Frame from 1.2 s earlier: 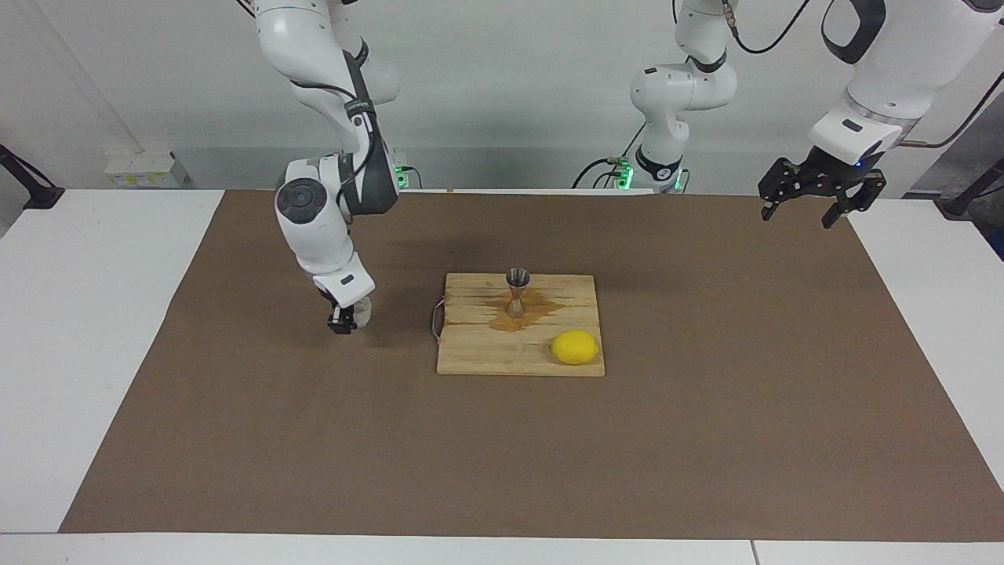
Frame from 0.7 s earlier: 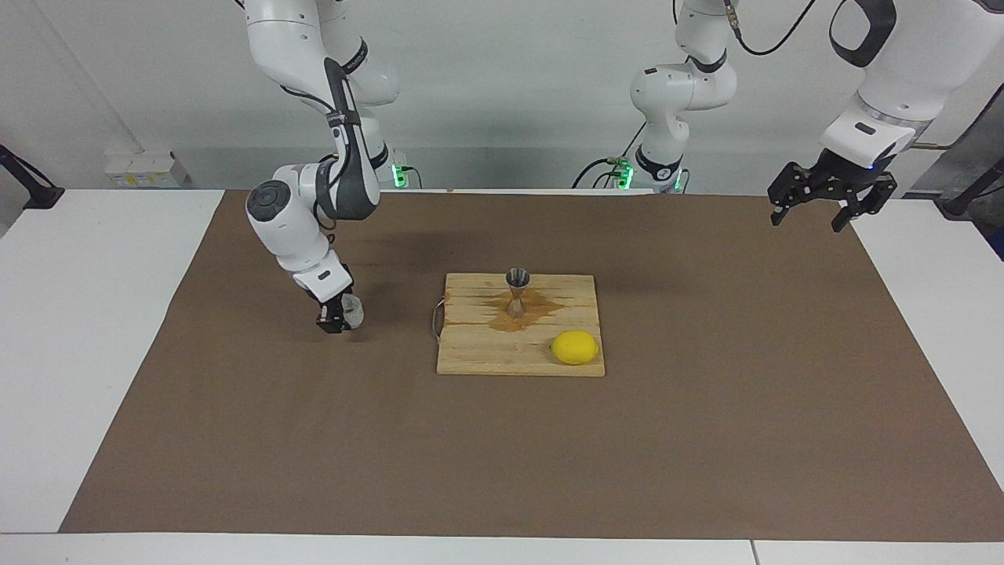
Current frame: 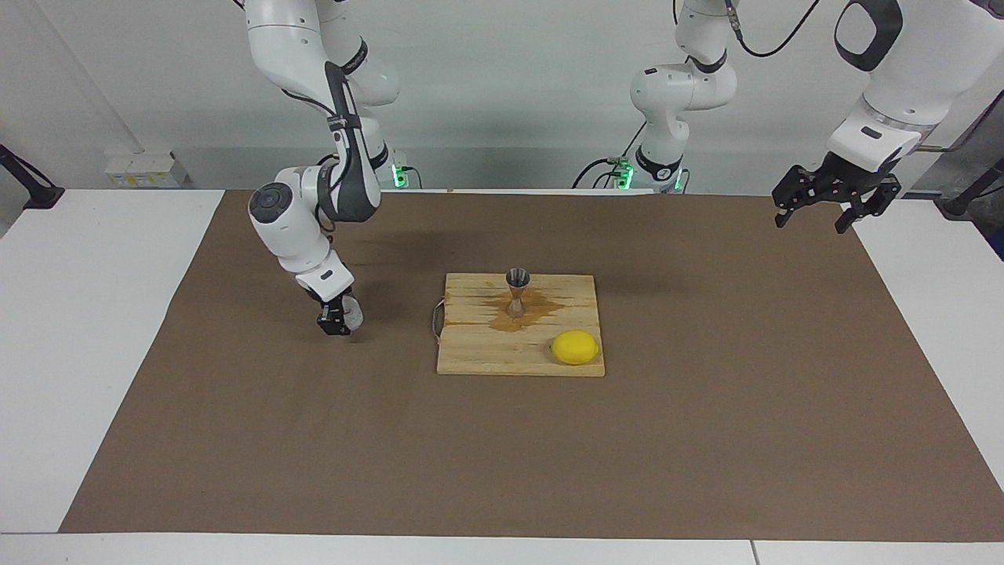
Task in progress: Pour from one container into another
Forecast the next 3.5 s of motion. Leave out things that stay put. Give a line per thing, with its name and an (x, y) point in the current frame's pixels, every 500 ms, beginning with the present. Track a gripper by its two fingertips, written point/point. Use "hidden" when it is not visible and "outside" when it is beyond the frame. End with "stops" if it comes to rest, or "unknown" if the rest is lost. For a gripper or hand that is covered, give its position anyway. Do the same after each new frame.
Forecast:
robot's right gripper: (346, 333)/(351, 304) (343, 330)/(349, 295) (329, 308)/(341, 273) (303, 294)/(328, 257) (268, 266)/(317, 238) (257, 237)/(316, 230) (254, 218)/(310, 221) (260, 211)/(314, 215)

